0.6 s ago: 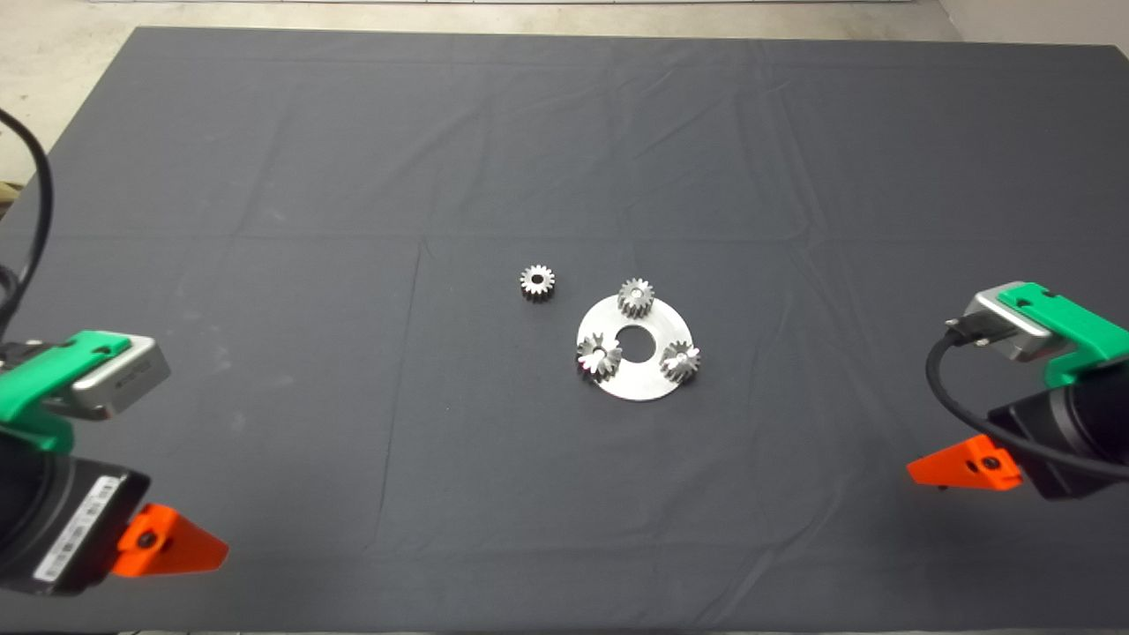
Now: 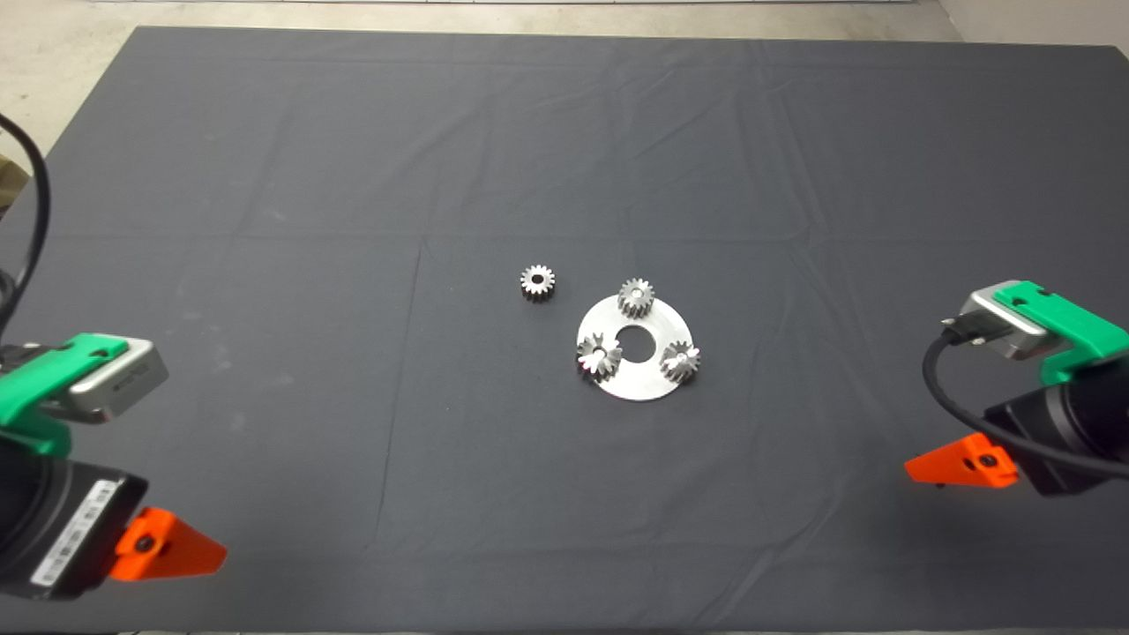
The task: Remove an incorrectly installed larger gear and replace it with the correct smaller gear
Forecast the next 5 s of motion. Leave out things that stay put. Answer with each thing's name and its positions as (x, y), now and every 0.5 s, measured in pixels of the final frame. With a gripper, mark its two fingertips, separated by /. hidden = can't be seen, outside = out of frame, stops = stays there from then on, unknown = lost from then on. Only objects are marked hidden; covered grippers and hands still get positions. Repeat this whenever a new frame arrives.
robot's left gripper: (43, 539)/(188, 560) (32, 552)/(178, 573) (25, 557)/(172, 576) (25, 557)/(172, 576) (23, 557)/(170, 577) (24, 557)/(171, 577) (23, 559)/(170, 580) (21, 562)/(168, 582) (18, 564)/(166, 582) (10, 573)/(160, 590) (10, 573)/(160, 590)
robot's right gripper: (927, 480)/(1019, 444) (776, 377)/(855, 340) (689, 374)/(757, 338) (631, 379)/(692, 330) (577, 401)/(635, 348) (561, 392)/(619, 341) (562, 381)/(620, 334) (561, 382)/(619, 336) (563, 383)/(621, 338) stops

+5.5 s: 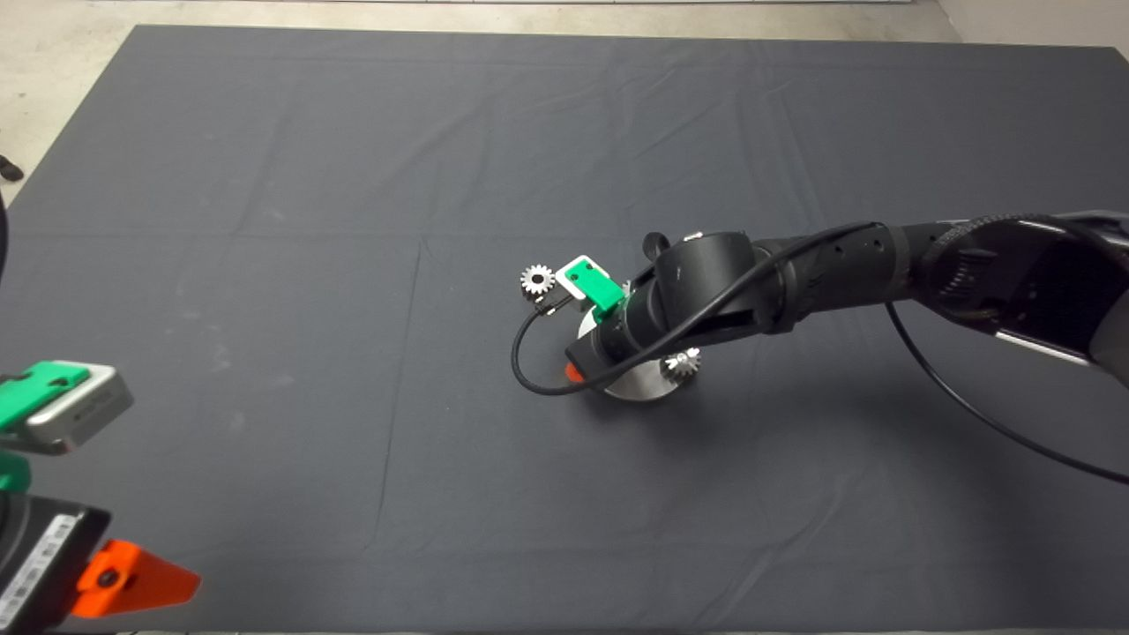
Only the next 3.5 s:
robot's right gripper: (577, 377)/(618, 346) (580, 374)/(615, 348) (584, 372)/(613, 350) (585, 373)/(613, 351) (585, 373)/(613, 351) (584, 351)/(613, 330) (593, 316)/(624, 296) (697, 312)/(730, 298)

